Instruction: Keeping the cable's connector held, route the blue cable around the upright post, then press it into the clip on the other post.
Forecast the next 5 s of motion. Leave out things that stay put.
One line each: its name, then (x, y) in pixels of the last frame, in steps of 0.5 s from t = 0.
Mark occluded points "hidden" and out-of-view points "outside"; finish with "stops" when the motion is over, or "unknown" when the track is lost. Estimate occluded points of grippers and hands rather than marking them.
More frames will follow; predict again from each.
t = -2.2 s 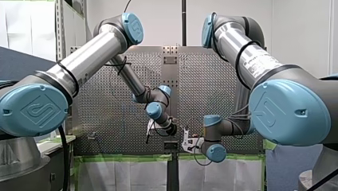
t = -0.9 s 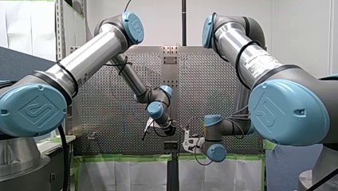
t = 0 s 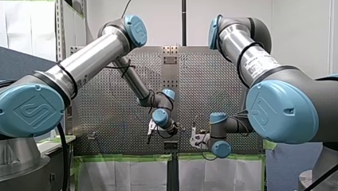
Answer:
thin blue cable: (142, 117) (143, 118) (145, 119) (147, 119) stops
robot's left gripper: (176, 131) (177, 129) (178, 134) (178, 132) (177, 132) (175, 133) (176, 134) (176, 133) (175, 130) (171, 128) (170, 125)
robot's right gripper: (205, 135) (206, 135) (210, 134) (216, 132) (218, 133) (217, 131) (217, 130) (218, 127) (220, 125) (221, 123) (222, 121)

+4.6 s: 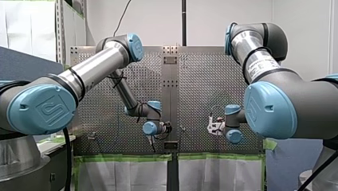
robot's left gripper: (171, 127) (170, 125) (170, 127) (169, 128) (171, 131) (174, 130) (177, 129) (177, 129) (177, 129) (177, 129) (174, 124)

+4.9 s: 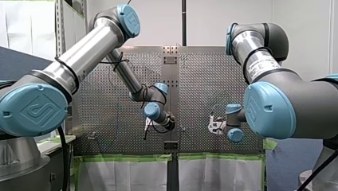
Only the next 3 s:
robot's left gripper: (174, 126) (170, 115) (164, 106) (158, 103) (152, 100) (146, 99) (146, 99)

